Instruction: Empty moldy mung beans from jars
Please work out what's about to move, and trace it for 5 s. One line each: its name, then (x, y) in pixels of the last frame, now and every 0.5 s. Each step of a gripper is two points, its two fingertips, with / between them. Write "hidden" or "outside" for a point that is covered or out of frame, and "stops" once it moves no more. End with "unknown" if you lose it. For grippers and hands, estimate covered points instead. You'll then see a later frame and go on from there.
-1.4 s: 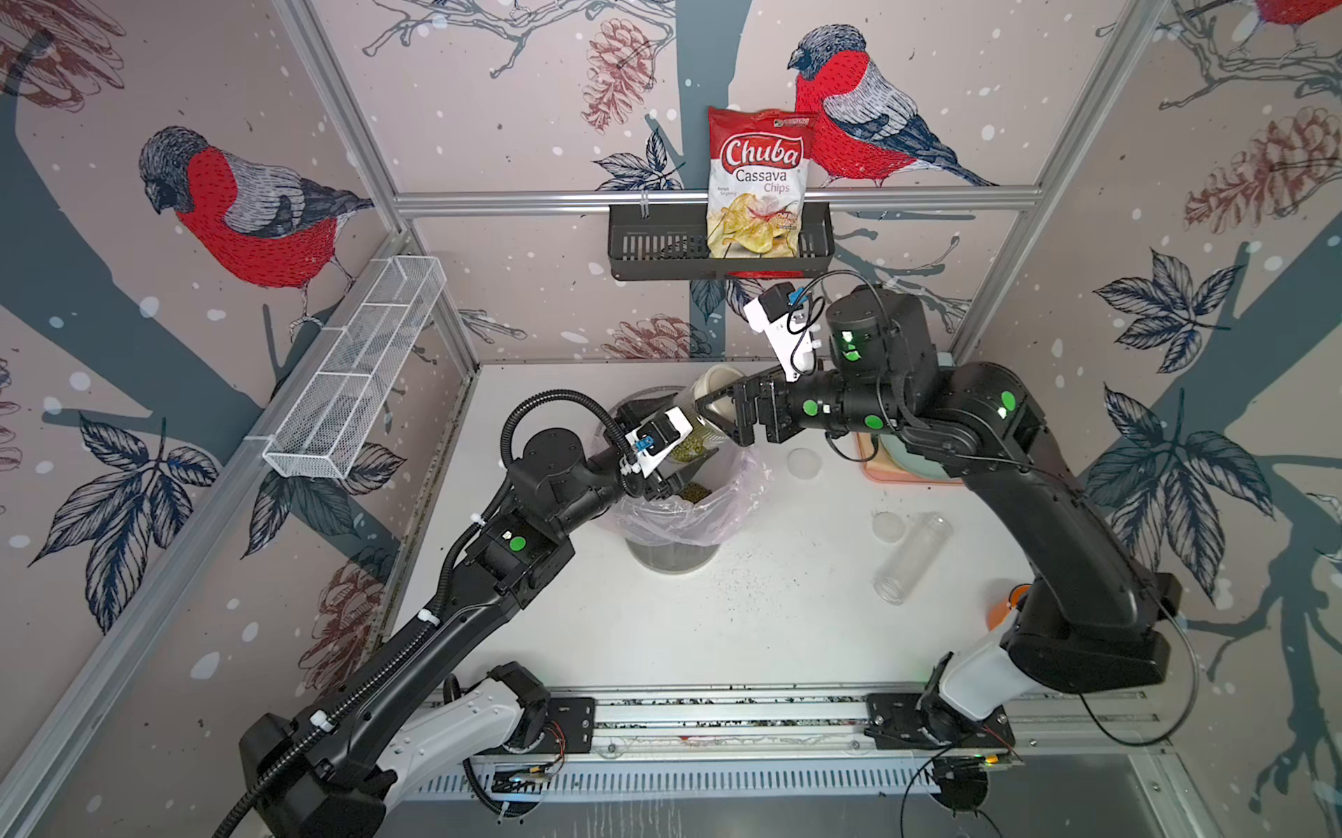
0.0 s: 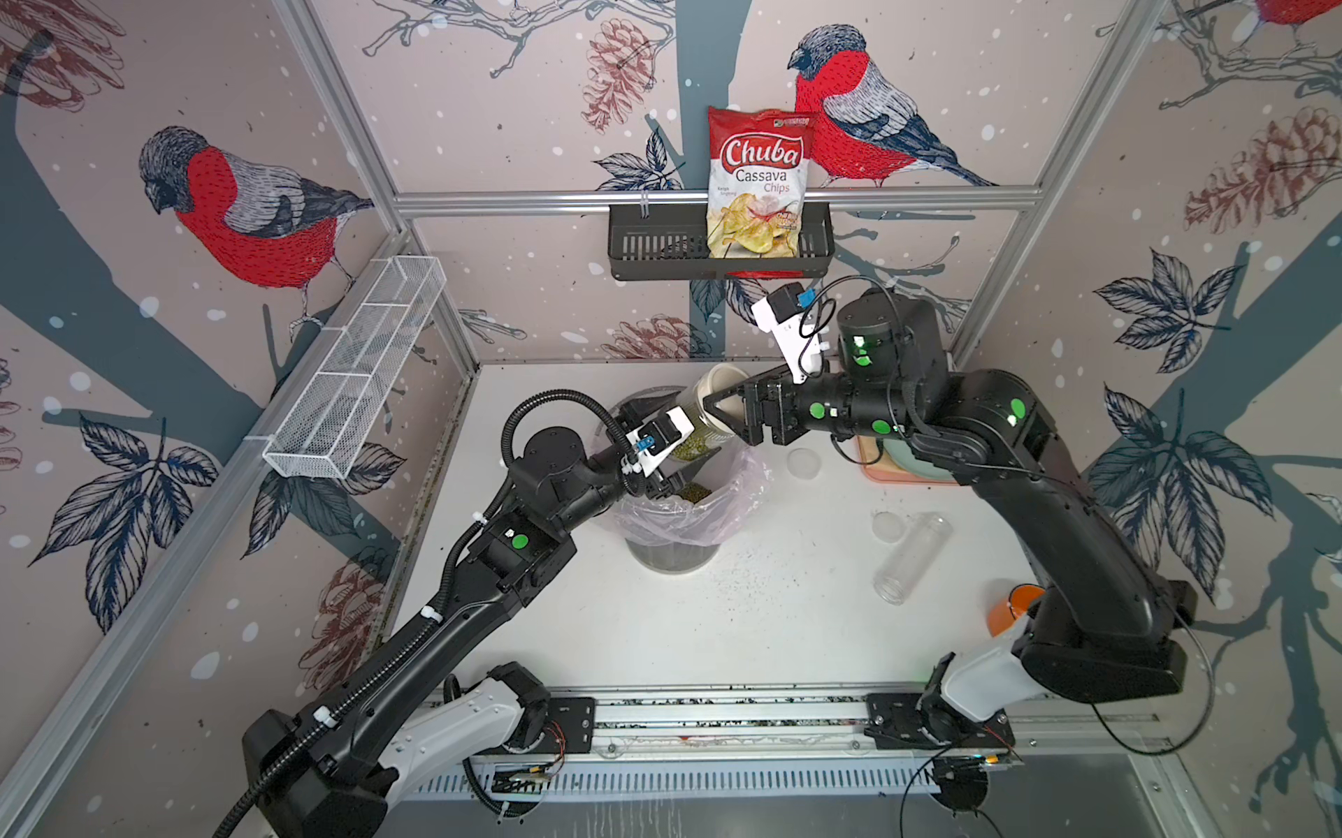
clear glass jar: (700, 415) (702, 415) (703, 415) (705, 415) (707, 413) (709, 411) (711, 411) (717, 412) (724, 425) (732, 461) (737, 475)
cream jar lid: (723, 394) (725, 394) (727, 394) (728, 392) (725, 390) (728, 385) (732, 386) (738, 389) (747, 401) (756, 435) (764, 443)
robot's left gripper: (682, 395)/(714, 443) (684, 397)/(716, 445) (683, 397)/(715, 446) (681, 395)/(714, 443) (680, 394)/(713, 441) (683, 390)/(717, 439) (692, 397)/(724, 447) (702, 395)/(731, 447) (720, 405)/(741, 460) (740, 439)/(741, 498) (747, 469)/(732, 531)
robot's right gripper: (707, 403)/(746, 386) (701, 409)/(747, 386) (706, 411)/(754, 386) (712, 418)/(753, 394) (723, 432)/(754, 410) (726, 427)/(768, 394) (712, 410)/(752, 376) (710, 403)/(742, 373) (719, 415)/(748, 376) (734, 454)/(749, 402) (738, 474)/(742, 416)

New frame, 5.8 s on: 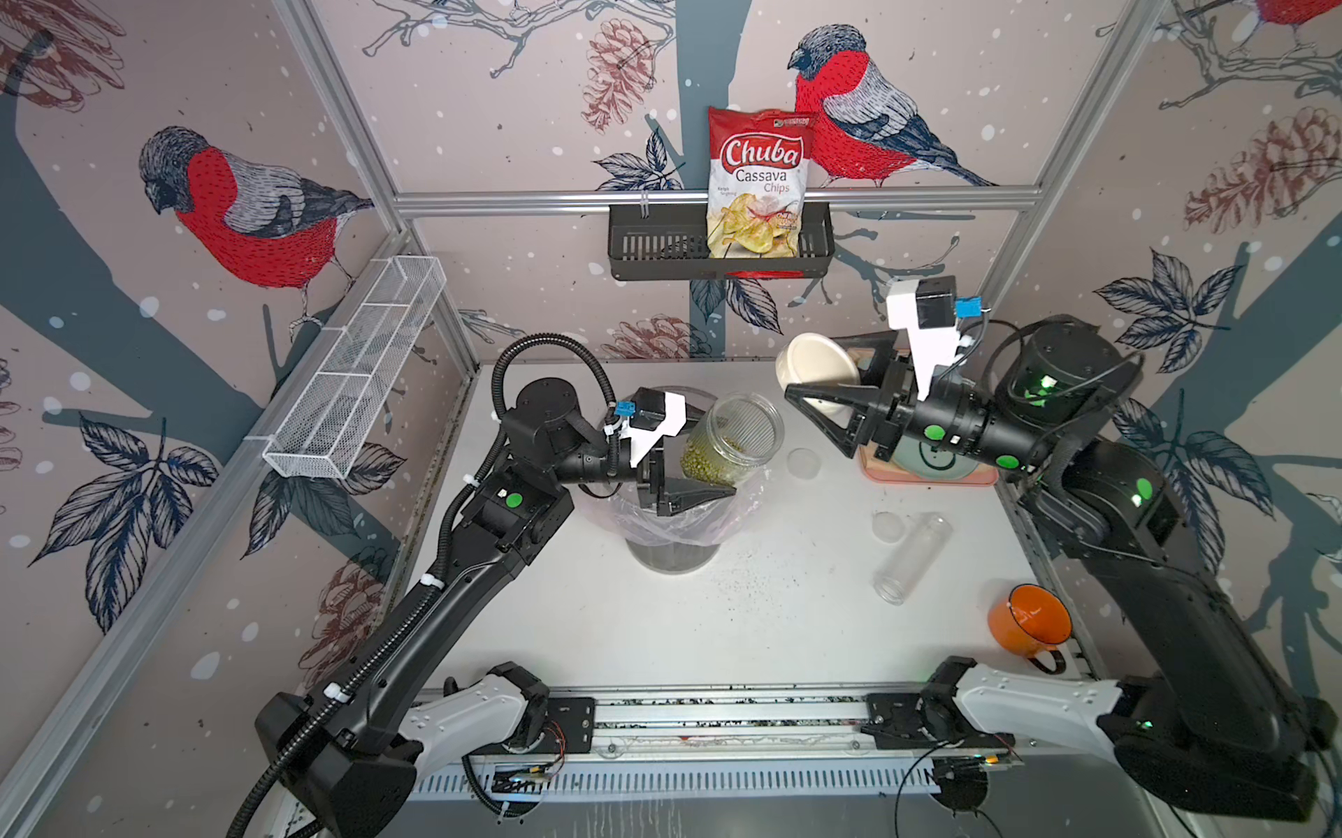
clear glass jar: (732, 440) (711, 414) (691, 389) (685, 383) stops
cream jar lid: (816, 371) (839, 362) (863, 353) (865, 383) (863, 407) (860, 428) hidden hidden hidden hidden hidden
robot's left gripper: (727, 423)/(732, 483) (696, 387)/(720, 438) (669, 372)/(703, 417) (659, 368)/(695, 410) stops
robot's right gripper: (788, 388)/(811, 346) (812, 336)/(852, 320) (836, 341)/(883, 340) (834, 394)/(882, 397) (840, 386)/(889, 390) (836, 429)/(883, 432) (824, 467)/(869, 471) (808, 499)/(849, 504) (800, 516)/(840, 520) (791, 504)/(831, 508) (788, 511)/(830, 513)

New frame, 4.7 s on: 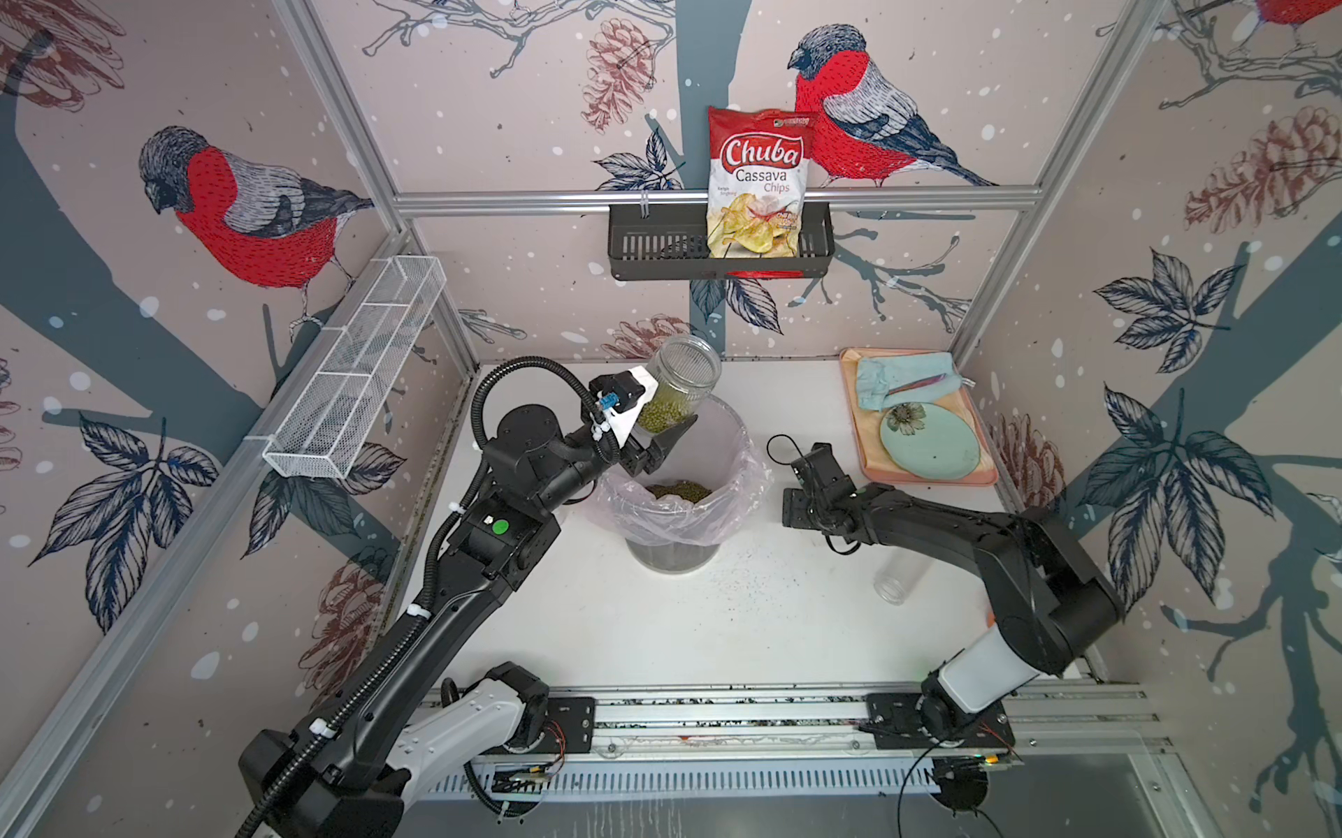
clear glass jar: (677, 383) (675, 383) (675, 380) (679, 382) (674, 392) (654, 398) (639, 403) (628, 409) stops
robot's left gripper: (651, 372)/(690, 412) (648, 370)/(687, 411) (647, 370)/(687, 410) (656, 370)/(693, 414) (647, 376)/(683, 421) (620, 379)/(655, 422) (595, 387)/(628, 429) (593, 392)/(620, 434) (599, 401)/(614, 443) (604, 401)/(612, 440) (612, 389)/(614, 429)
robot's right gripper: (789, 507)/(828, 510) (787, 512)/(833, 514) (790, 472)/(842, 478) (814, 366)/(858, 370) (743, 348)/(764, 347) (697, 355)/(716, 351) (676, 357)/(699, 354) (656, 365)/(681, 359) (662, 369)/(690, 361) stops

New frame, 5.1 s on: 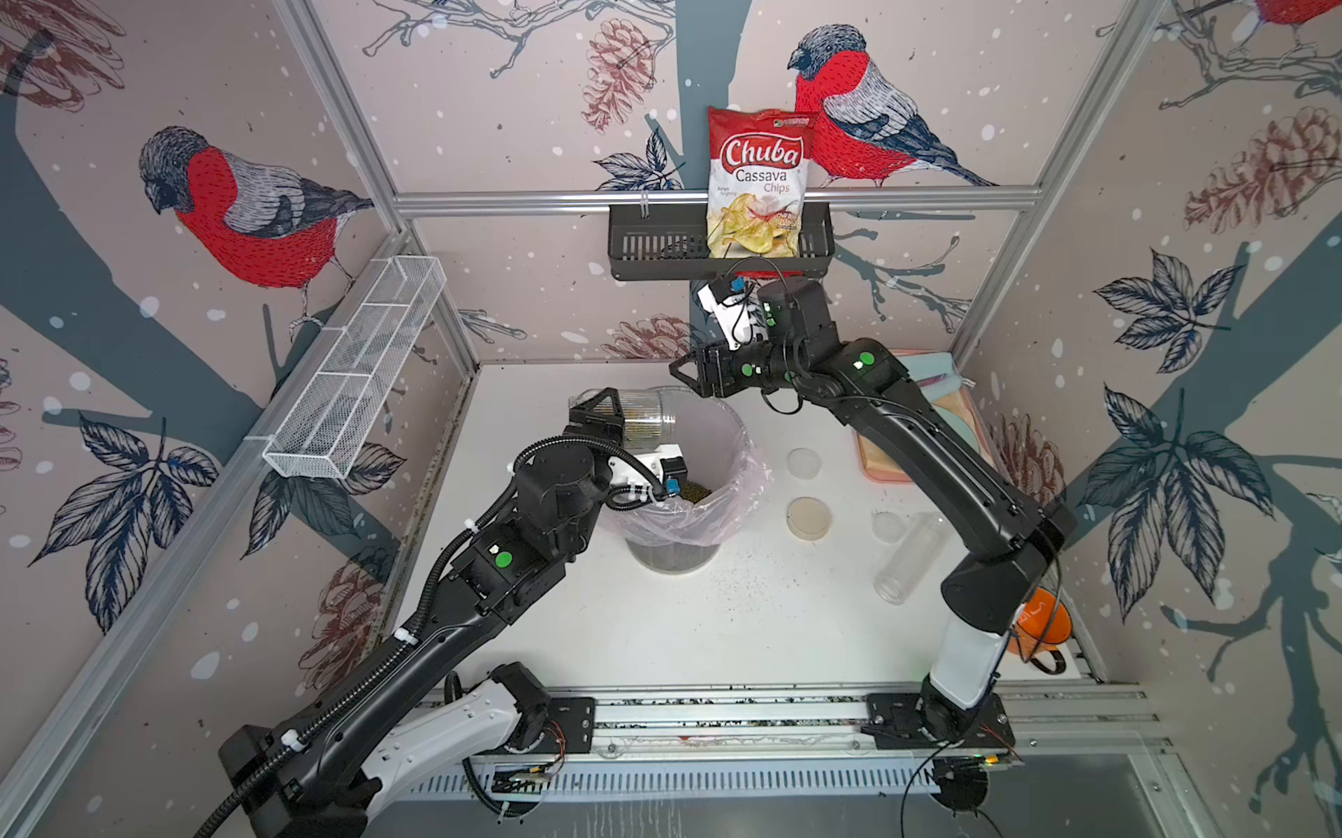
robot's right gripper: (671, 369)/(698, 360) (675, 370)/(702, 361) (679, 371)/(706, 361) (680, 379)/(706, 366) (676, 385)/(699, 366) (681, 389)/(703, 370) (670, 389)/(687, 367) (640, 436)/(650, 399) (630, 447)/(639, 406) (628, 453)/(639, 411) (623, 458)/(634, 416)

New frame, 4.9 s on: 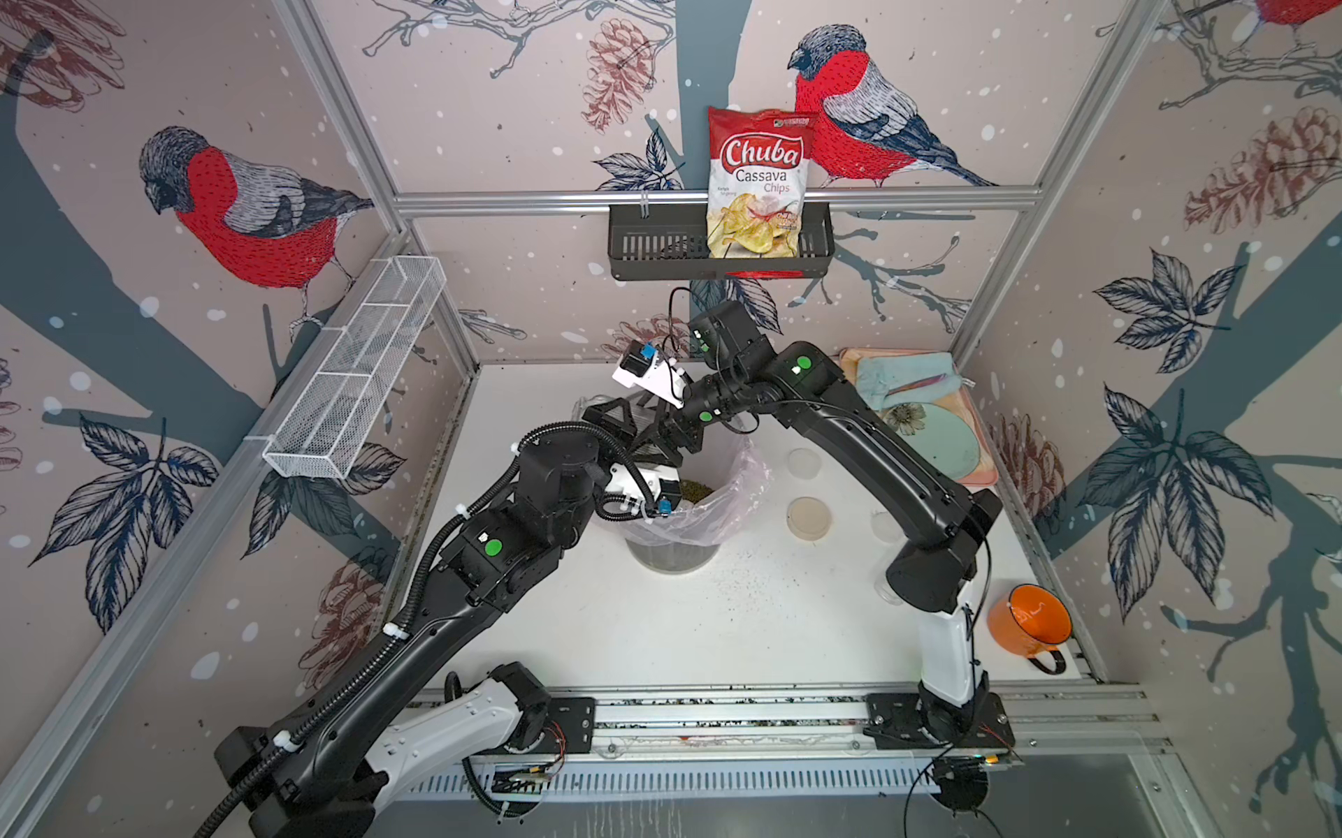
clear glass jar: (627, 425) (630, 427) (631, 427) (631, 427) (634, 427) (637, 427) (637, 423) (635, 414) (636, 411) stops
robot's left gripper: (626, 402)/(609, 440) (629, 403)/(612, 441) (629, 403)/(612, 441) (629, 403)/(612, 441) (631, 402)/(615, 439) (634, 392)/(616, 440) (624, 385)/(610, 434) (594, 381)/(589, 431) (561, 359)/(589, 412) (515, 354)/(581, 394) (470, 362)/(557, 369)
robot's right gripper: (623, 457)/(634, 415) (624, 463)/(636, 418) (624, 464)/(634, 423) (625, 465)/(634, 424) (629, 463)/(637, 422) (633, 464)/(641, 423) (637, 457)/(647, 417) (642, 447)/(655, 410) (641, 441)/(655, 406) stops

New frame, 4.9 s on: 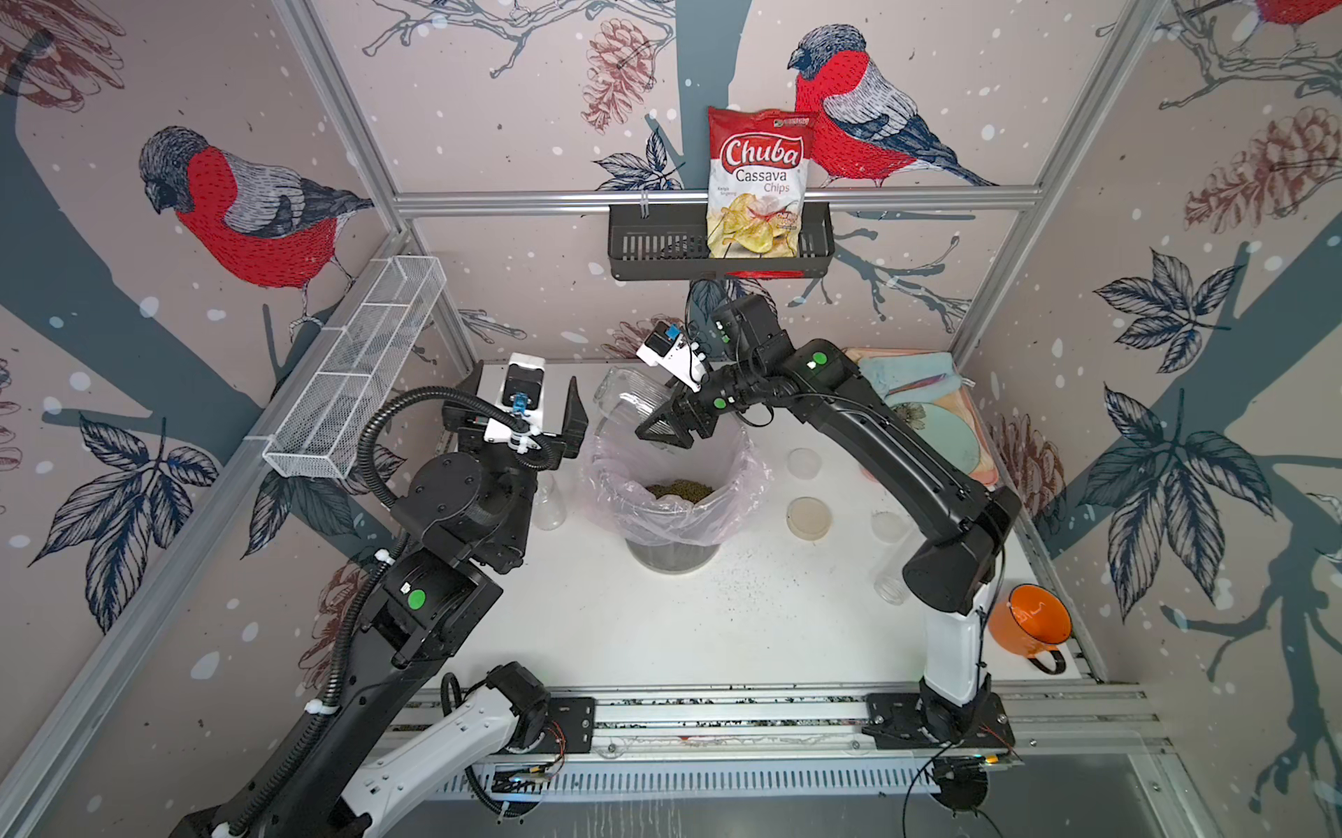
clear glass jar: (637, 404) (650, 388) (652, 377) (652, 376) (659, 374) (660, 376) (658, 379) (662, 384) (678, 367) (749, 321) (839, 341)
robot's left gripper: (484, 364)/(568, 380) (477, 370)/(562, 376) (487, 369)/(571, 375) (499, 367)/(580, 375) (501, 369)/(582, 378) (498, 371)/(579, 379) (499, 375)/(579, 383) (503, 374)/(583, 383) (507, 372)/(587, 381) (511, 370)/(589, 377) (524, 376)/(599, 385)
robot's right gripper: (639, 432)/(656, 400) (643, 419)/(664, 387) (638, 407)/(667, 376) (637, 405)/(674, 374) (647, 409)/(684, 382) (651, 411)/(688, 386) (646, 411)/(682, 387) (651, 392)/(672, 372) (667, 396)/(672, 375) (723, 335)/(751, 323) (833, 333)/(873, 345)

